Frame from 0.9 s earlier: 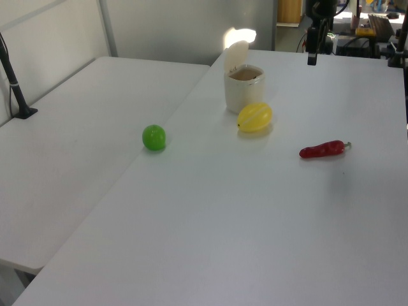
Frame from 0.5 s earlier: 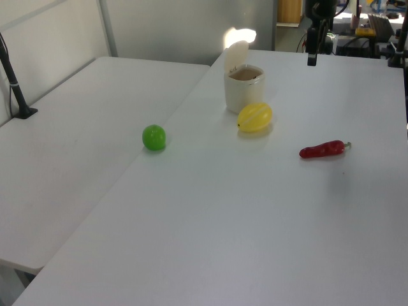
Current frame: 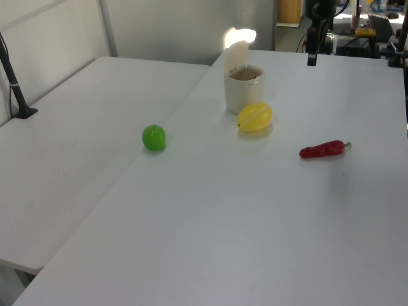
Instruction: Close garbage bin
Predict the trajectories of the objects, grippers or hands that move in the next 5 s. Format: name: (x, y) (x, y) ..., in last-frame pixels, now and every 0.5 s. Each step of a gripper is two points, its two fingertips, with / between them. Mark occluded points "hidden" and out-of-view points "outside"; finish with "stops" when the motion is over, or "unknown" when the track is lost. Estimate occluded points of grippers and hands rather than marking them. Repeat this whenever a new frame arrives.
gripper: (320, 51)/(312, 65) (320, 52)/(312, 65) (316, 62)/(315, 64) (314, 61)/(314, 61) (298, 51)/(298, 51) (274, 31)/(274, 32) (254, 21)/(253, 21) (240, 23)/(240, 23) (236, 37)/(236, 37) (235, 43)/(235, 43) (243, 55)/(243, 55)

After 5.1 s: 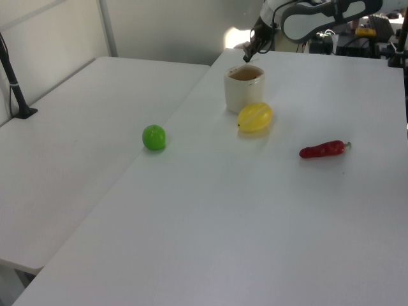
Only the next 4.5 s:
white garbage bin lid: (242, 64) (244, 71) stops
gripper: (245, 60)/(245, 61) (250, 69)/(250, 69) (251, 74)/(251, 74) (251, 75)/(251, 75) (251, 74)/(251, 74) (256, 66)/(256, 66) (269, 60)/(269, 60) (297, 61)/(297, 61) (306, 57)/(302, 64) (309, 49)/(302, 63)

